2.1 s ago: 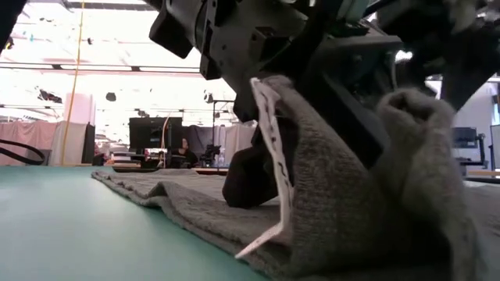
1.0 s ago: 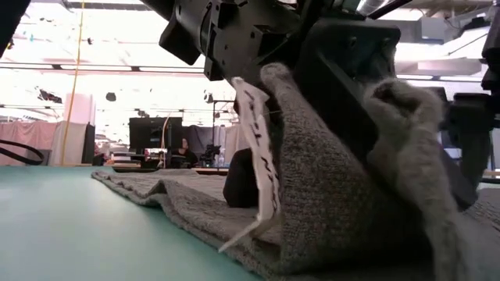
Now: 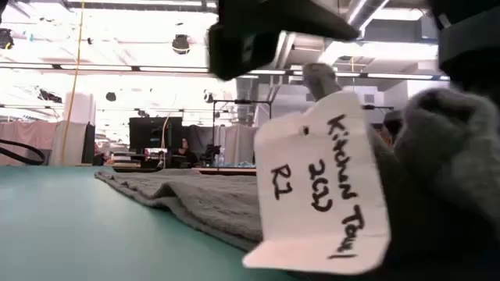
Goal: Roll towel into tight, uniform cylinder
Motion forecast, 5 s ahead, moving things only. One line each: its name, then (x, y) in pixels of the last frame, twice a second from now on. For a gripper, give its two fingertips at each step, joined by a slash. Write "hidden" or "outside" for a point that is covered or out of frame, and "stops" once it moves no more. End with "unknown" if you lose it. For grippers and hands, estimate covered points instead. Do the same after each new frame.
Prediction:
gray towel with white tag: (352, 201) (341, 198) (334, 209) (339, 205) (335, 193) (331, 185) (324, 186) (310, 193) (295, 200) (298, 198) (305, 200)
left gripper: (477, 90)/(358, 36) (477, 134)/(378, 90) (421, 203)/(373, 195) (431, 188)/(382, 185) (415, 107)/(378, 126) (417, 44)/(382, 82) (424, 54)/(383, 90) (399, 130)/(360, 142) (373, 207)/(337, 195) (361, 212)/(332, 198) (370, 215)/(337, 200)
right gripper: (498, 199)/(477, 191) (464, 186)/(441, 182) (443, 179)/(423, 177) (430, 178)/(411, 176) (413, 179)/(393, 176) (401, 180)/(382, 176) (400, 181)/(383, 177) (405, 183)/(388, 179) (410, 186)/(392, 181) (410, 170)/(387, 165) (478, 119)/(439, 131)

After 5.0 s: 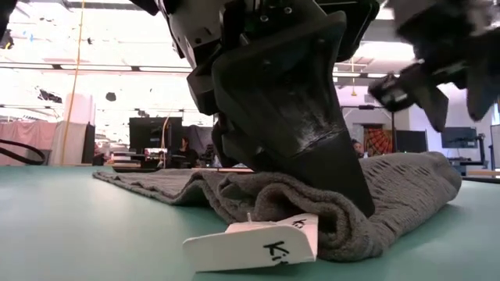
gray towel with white tag: (305, 200) (305, 200) (303, 201) (301, 203) (309, 195) (320, 184) (330, 174) (329, 172) (324, 173) (324, 178) (324, 199)
left gripper: (370, 215)/(337, 200) (377, 211)/(344, 197) (375, 202)/(342, 192) (374, 194)/(340, 188) (382, 141)/(341, 137) (393, 77)/(342, 75) (404, 13)/(343, 12) (413, 32)/(351, 43) (422, 72)/(359, 97) (389, 140)/(319, 129) (356, 194)/(305, 173)
right gripper: (478, 119)/(439, 131) (498, 156)/(456, 161) (483, 170)/(453, 171) (466, 185)/(449, 182) (462, 187)/(447, 184) (462, 187)/(444, 184) (462, 187)/(442, 184) stops

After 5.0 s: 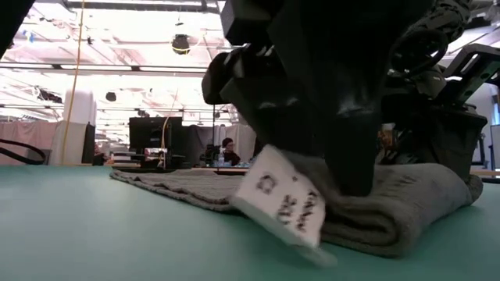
gray towel with white tag: (324, 199) (367, 199) (362, 199) (356, 199) (352, 198) (357, 195) (361, 192) (354, 191) (341, 192) (337, 193) (336, 190)
left gripper: (356, 194)/(305, 173) (498, 183)/(445, 164) (464, 180)/(416, 179) (427, 176)/(387, 195) (402, 174)/(366, 205) (420, 178)/(378, 198) (438, 182)/(390, 190) (394, 183)/(355, 185) (331, 183)/(307, 181) (312, 183)/(293, 180) (316, 147)/(286, 144)
right gripper: (459, 187)/(439, 184) (461, 187)/(441, 184) (460, 187)/(439, 184) (458, 186)/(438, 183) (458, 185)/(438, 182) (461, 184)/(440, 181) (464, 182)/(443, 180) (461, 145)/(440, 150) (483, 97)/(464, 104) (498, 131)/(459, 131) (487, 167)/(438, 164)

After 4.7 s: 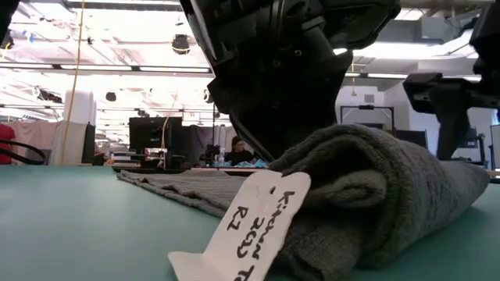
gray towel with white tag: (337, 194) (334, 188) (331, 183) (328, 178) (328, 178) (331, 185) (333, 192) (336, 198) (323, 191) (311, 185) (305, 181)
left gripper: (312, 183)/(293, 180) (318, 122)/(281, 121) (323, 61)/(268, 62) (328, 0)/(256, 3) (426, 41)/(392, 78) (406, 91)/(373, 112) (387, 141)/(355, 147) (367, 191)/(336, 181) (313, 174)/(286, 172) (266, 160)/(243, 164) (248, 160)/(227, 165)
right gripper: (498, 164)/(443, 161) (479, 170)/(435, 167) (458, 175)/(428, 172) (437, 181)/(420, 178) (430, 180)/(414, 176) (440, 180)/(423, 177) (451, 181)/(432, 177) (461, 181)/(441, 178) (483, 135)/(456, 136) (498, 100)/(465, 106) (498, 113)/(456, 119)

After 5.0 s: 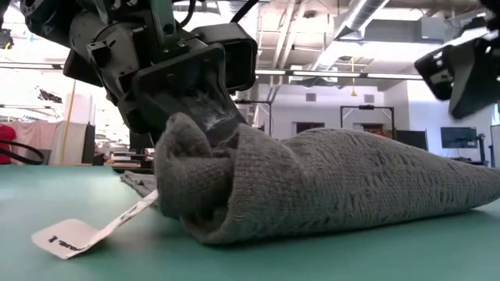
gray towel with white tag: (305, 181) (297, 183) (290, 178) (282, 172) (275, 171) (269, 170) (266, 170) (260, 179) (240, 178) (215, 173) (207, 194)
left gripper: (248, 160)/(227, 165) (262, 155)/(233, 164) (234, 105)/(225, 140) (209, 34)/(220, 82) (202, 3)/(213, 38) (196, 30)/(207, 70) (219, 86)/(223, 116) (220, 147)/(210, 155) (209, 152)/(196, 158) (195, 144)/(181, 152) (181, 185)/(181, 173)
right gripper: (498, 113)/(456, 119) (498, 172)/(445, 170) (487, 194)/(452, 181) (467, 207)/(448, 183) (455, 197)/(436, 181) (447, 186)/(424, 176) (436, 177)/(414, 170) (430, 173)/(411, 168) (424, 166)/(405, 161) (417, 158)/(398, 155) (394, 192)/(379, 180)

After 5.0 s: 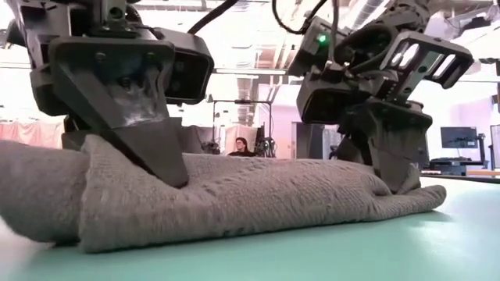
gray towel with white tag: (207, 194) (215, 184) (220, 189) (228, 190) (227, 190) (226, 191) (224, 192) (226, 191) (232, 189) (247, 182) (257, 176)
left gripper: (181, 185)/(181, 173) (162, 112)/(166, 142) (209, 164)/(212, 160) (215, 179)/(198, 176) (210, 179)/(195, 176) (210, 179)/(195, 176) (210, 179)/(195, 176) (208, 177)/(195, 175) (201, 174)/(195, 172) (208, 104)/(215, 132) (213, 69)/(227, 111)
right gripper: (394, 192)/(379, 180) (392, 187)/(378, 178) (391, 187)/(377, 178) (374, 162)/(360, 160) (363, 111)/(346, 124) (410, 157)/(374, 162) (406, 175)/(362, 173) (398, 181)/(363, 174) (402, 197)/(383, 184) (409, 194)/(392, 182) (413, 188)/(396, 179)

